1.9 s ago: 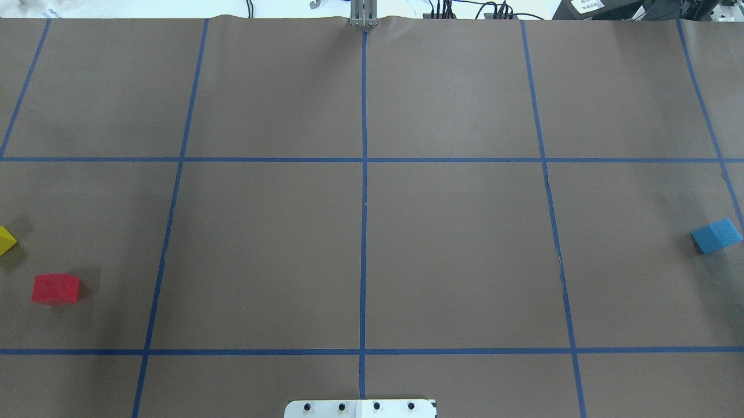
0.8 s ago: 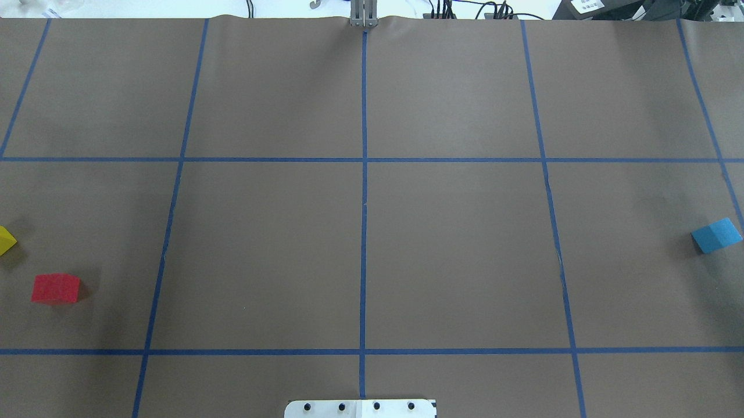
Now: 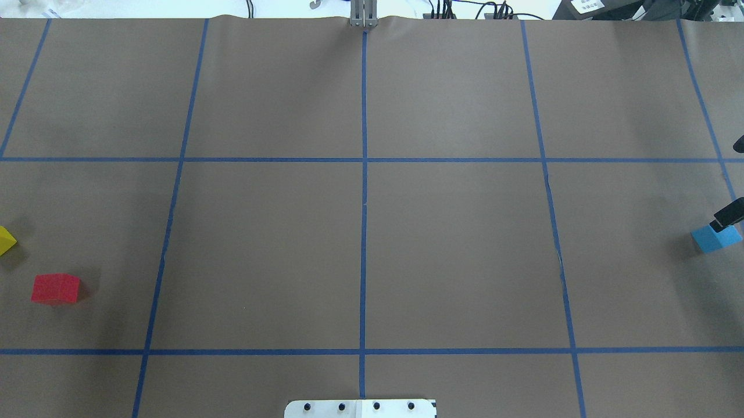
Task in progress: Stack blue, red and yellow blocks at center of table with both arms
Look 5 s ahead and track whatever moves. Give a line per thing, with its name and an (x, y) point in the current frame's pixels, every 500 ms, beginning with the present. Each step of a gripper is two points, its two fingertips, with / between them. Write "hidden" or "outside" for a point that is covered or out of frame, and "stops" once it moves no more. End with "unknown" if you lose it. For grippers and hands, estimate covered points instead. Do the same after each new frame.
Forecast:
blue block: (717, 236) (717, 236) (717, 236) (713, 231) (695, 212) (639, 190) (492, 193) (390, 210) (359, 215) stops
robot's right gripper: (715, 228)/outside (709, 235)/(743, 221) (700, 240)/(734, 225) (697, 242)/(727, 229) (700, 238)/(718, 230) (631, 188)/(654, 183) (471, 192)/(496, 193) (360, 212)/(384, 217) (346, 217)/(369, 221) (352, 218)/(376, 221) (354, 219)/(378, 221)

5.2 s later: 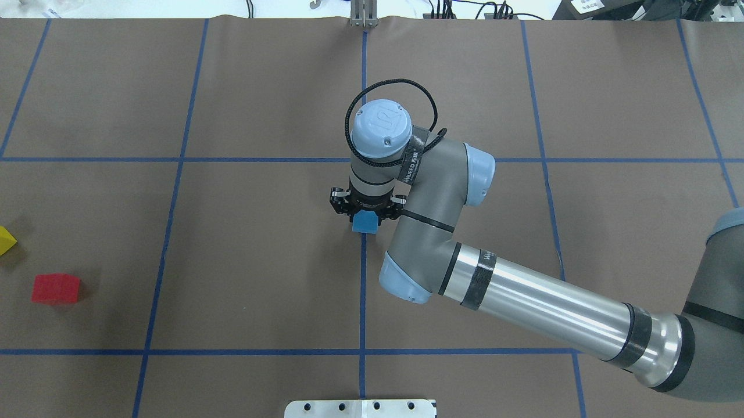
robot's left gripper: outside outside outside outside outside outside outside outside/(33, 211) (18, 257)/(63, 248) (23, 283)/(69, 275) (31, 290)/(77, 283)
robot's right gripper: (354, 220)/(378, 222) (354, 222)/(377, 224) (353, 224)/(377, 226) (351, 224)/(378, 226) (347, 223)/(376, 226) (353, 211)/(397, 215) (419, 178)/(463, 188) (499, 185)/(543, 191) (523, 195)/(567, 199) (533, 201)/(577, 203) (535, 202)/(579, 204)

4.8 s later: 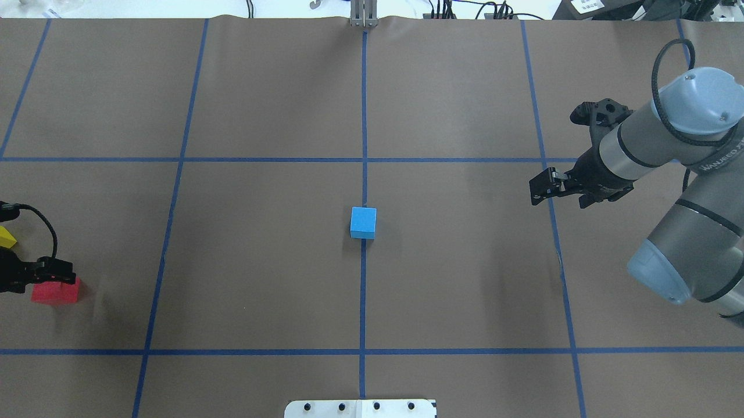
red block: (56, 289) (56, 289) (78, 284) (129, 262) (249, 219) (331, 197) (345, 201) (358, 204) (364, 207) stops
robot's left gripper: (28, 288)/(75, 280) (37, 292)/(81, 286) (54, 294)/(84, 290) (122, 267)/(148, 263) (248, 219)/(277, 216) (328, 199)/(355, 198) (350, 202)/(377, 202) (353, 207)/(379, 208) (353, 211)/(380, 212) stops
robot's right gripper: (534, 201)/(578, 204) (536, 203)/(580, 205) (537, 202)/(581, 205) (559, 193)/(604, 194) (598, 186)/(643, 185) (614, 186)/(659, 183) stops

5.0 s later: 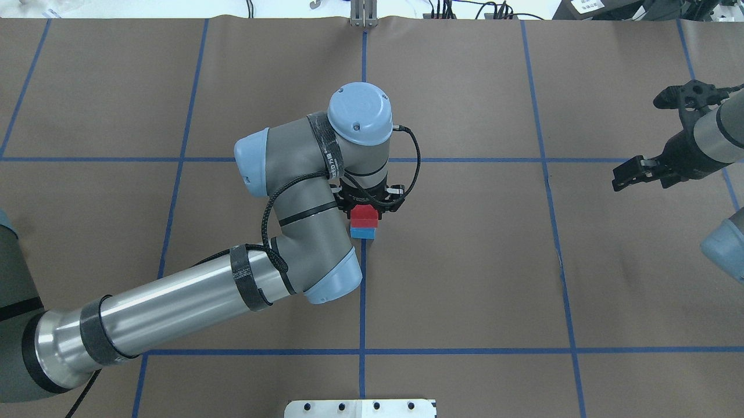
robot's left gripper: (353, 215)/(379, 216) (352, 216)/(378, 217) (352, 216)/(378, 217) (354, 216)/(380, 216) (353, 215)/(379, 216) (352, 214)/(379, 215) (353, 214)/(379, 214) (346, 212)/(383, 213) (335, 213)/(381, 214) (238, 213)/(287, 219) (69, 177)/(112, 195)

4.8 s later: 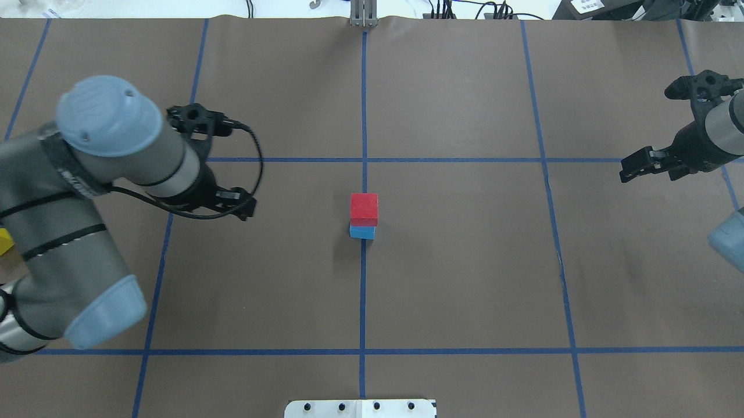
yellow block: (2, 240) (2, 240) (2, 240) (2, 240) (2, 240) (2, 240) (2, 240) (4, 241) (22, 236) (101, 216) (249, 206)
robot's left gripper: (128, 192)/(175, 205) outside/(32, 184) outside outside outside outside outside outside/(2, 257) (3, 231)/(17, 245) (90, 210)/(109, 219) (252, 207)/(279, 212)

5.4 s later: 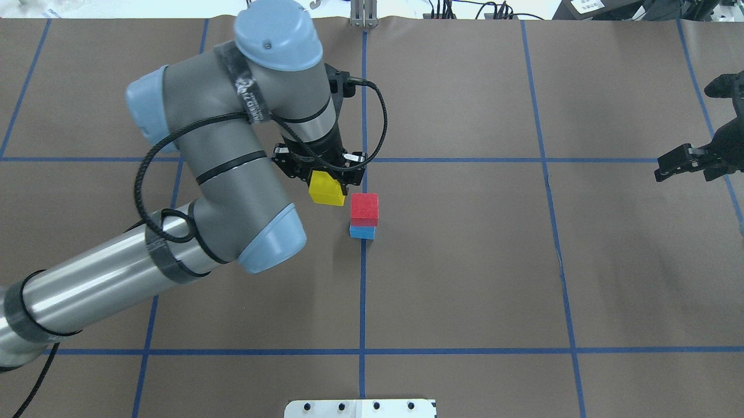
yellow block: (328, 187) (357, 187) (363, 196) (366, 202) stops
robot's left gripper: (317, 188)/(345, 192) (349, 185)/(376, 188) (353, 197)/(380, 200) (355, 204)/(382, 206) stops
robot's right gripper: (658, 177)/(704, 176) (674, 179)/(717, 180) stops

